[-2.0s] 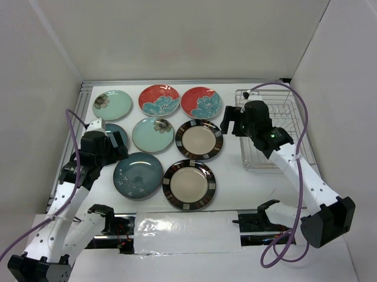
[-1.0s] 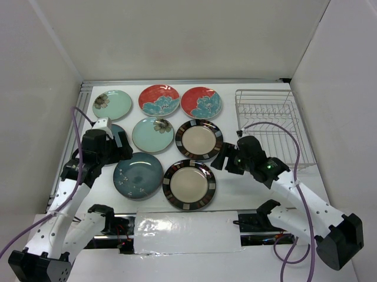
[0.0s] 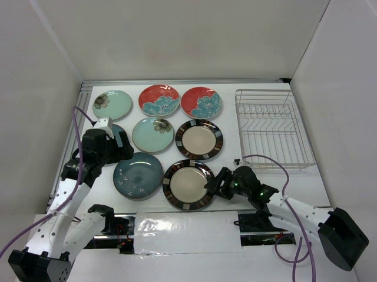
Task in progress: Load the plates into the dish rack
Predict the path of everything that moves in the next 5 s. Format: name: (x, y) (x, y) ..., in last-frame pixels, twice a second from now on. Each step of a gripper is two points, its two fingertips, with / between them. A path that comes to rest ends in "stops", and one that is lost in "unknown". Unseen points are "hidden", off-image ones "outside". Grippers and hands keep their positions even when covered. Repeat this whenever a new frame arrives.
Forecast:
beige plate with dark striped rim: (189, 184) (188, 184) (191, 182) (208, 158) (230, 113) (269, 92) (308, 95) (303, 99) (296, 109) stops
robot's left gripper: (113, 152)/(133, 149) (113, 152)/(133, 149) (113, 152)/(133, 149) (113, 152)/(133, 148) (111, 151)/(131, 148) (115, 153)/(135, 150) (122, 150)/(142, 147) (124, 147)/(143, 145) (125, 146)/(144, 144) (127, 146)/(146, 144) (130, 147)/(149, 145)
robot's right gripper: (204, 186)/(212, 191) (205, 186)/(208, 189) (210, 181)/(210, 181) (213, 148)/(213, 148) (240, 108)/(240, 108) (280, 90)/(280, 90) (319, 97)/(319, 97) (317, 98)/(317, 98) (308, 111)/(308, 111) (302, 99)/(316, 101) (252, 75)/(269, 76)

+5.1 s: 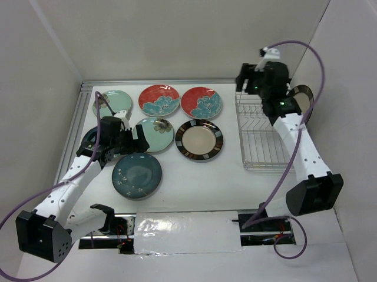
beige plate with dark striped rim: (199, 139) (199, 139) (199, 139) (199, 139) (201, 139) (192, 141) (187, 132) (192, 129) (218, 116) (268, 94) (288, 98)
robot's left gripper: (130, 147)/(149, 145) (137, 149)/(154, 147) (169, 152)/(181, 146) (182, 156)/(190, 149) (188, 150)/(190, 148) (178, 148)/(179, 148) (168, 140)/(169, 139) (170, 138)/(171, 138) (159, 132)/(169, 128) (136, 145)/(153, 140) (134, 145)/(151, 141)
robot's right gripper: (237, 79)/(254, 80) (193, 136)/(206, 137) (200, 131)/(214, 133) (210, 131)/(223, 134) (214, 134)/(227, 137) (213, 135)/(226, 137) (206, 132)/(218, 134) (202, 129)/(203, 130) (227, 112)/(229, 112) (287, 94)/(290, 94) (306, 98)/(309, 98)

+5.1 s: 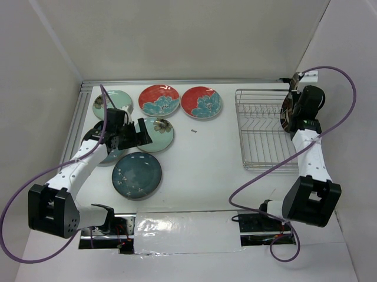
beige plate with dark striped rim: (294, 99) (287, 108) stops
dark teal plate: (137, 175) (137, 175) (137, 175) (137, 175) (137, 175) (137, 175) (138, 176) (158, 158) (207, 110) (267, 89) (293, 98)
robot's left gripper: (134, 145)/(151, 141) (132, 144)/(149, 139) (132, 144)/(149, 140) (132, 145)/(149, 140) (127, 150)/(145, 145) (126, 154)/(144, 149) stops
robot's right gripper: (305, 101)/(308, 101) (297, 110)/(299, 110) (293, 102)/(305, 103) (240, 83)/(257, 83) (168, 146)/(181, 145) (156, 167)/(166, 167) (154, 173)/(156, 172) (172, 161)/(172, 161) (225, 107)/(225, 107) (288, 93)/(288, 93) (307, 101)/(307, 101)

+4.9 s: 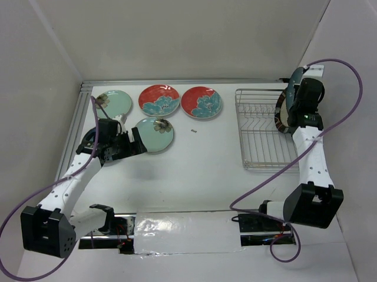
dark teal plate: (296, 94) (285, 108) stops
dark teal plate: (105, 143) (105, 143) (105, 143) (105, 143) (105, 143) (105, 143) (105, 143) (104, 143) (105, 136) (116, 111) (142, 108)
robot's left gripper: (128, 154)/(146, 150) (128, 155)/(146, 150) (126, 154)/(143, 148) (120, 156)/(132, 144) (113, 168)/(119, 152) (110, 171)/(110, 157) (105, 163)/(104, 157) (103, 160)/(103, 159) (101, 154)/(101, 153) (111, 122)/(111, 121) (130, 124)/(130, 123)
robot's right gripper: (309, 98)/(309, 98) (298, 110)/(298, 110) (288, 110)/(293, 111) (249, 78)/(264, 79) (215, 92)/(227, 92) (207, 88)/(219, 88) (205, 90)/(216, 90) (202, 92)/(213, 92) (184, 97)/(195, 94) (163, 101)/(172, 99) (156, 108)/(162, 106)

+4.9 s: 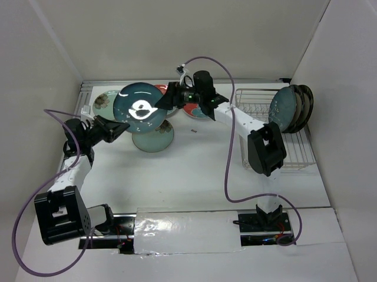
dark teal plate: (140, 108) (152, 111) (233, 82) (266, 90) (283, 100) (275, 108) stops
robot's left gripper: (128, 124)/(128, 123) (137, 127)/(140, 122) (137, 130)/(149, 123) (134, 141)/(150, 136) (134, 143)/(151, 137) (135, 143)/(151, 138) (141, 141)/(155, 135) (143, 138)/(157, 132) (134, 147)/(148, 141) stops
robot's right gripper: (155, 106)/(163, 104) (166, 110)/(167, 110) (242, 85)/(243, 85) (286, 96)/(287, 96) (293, 102)/(295, 102) (283, 111)/(285, 111) (272, 90)/(287, 91) (202, 87)/(216, 92) (188, 103)/(196, 117) (194, 112)/(197, 126) (198, 109)/(198, 121)

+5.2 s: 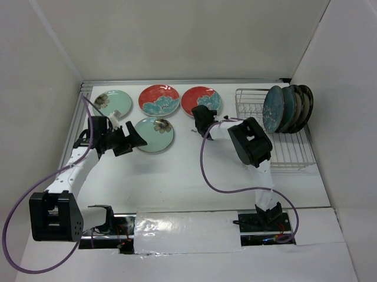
red plate with turquoise flower: (201, 102) (200, 99) (195, 95) (204, 82) (245, 74) (269, 96) (265, 102) (265, 95) hidden hidden hidden
robot's right gripper: (199, 111)/(199, 117) (200, 112)/(200, 112) (196, 109)/(197, 109) (200, 94)/(200, 95) (260, 78)/(261, 78) (280, 103)/(281, 103) (279, 106)/(280, 106) (281, 99)/(282, 99) (282, 100)/(283, 100) (273, 113)/(274, 113) (268, 101)/(281, 103)

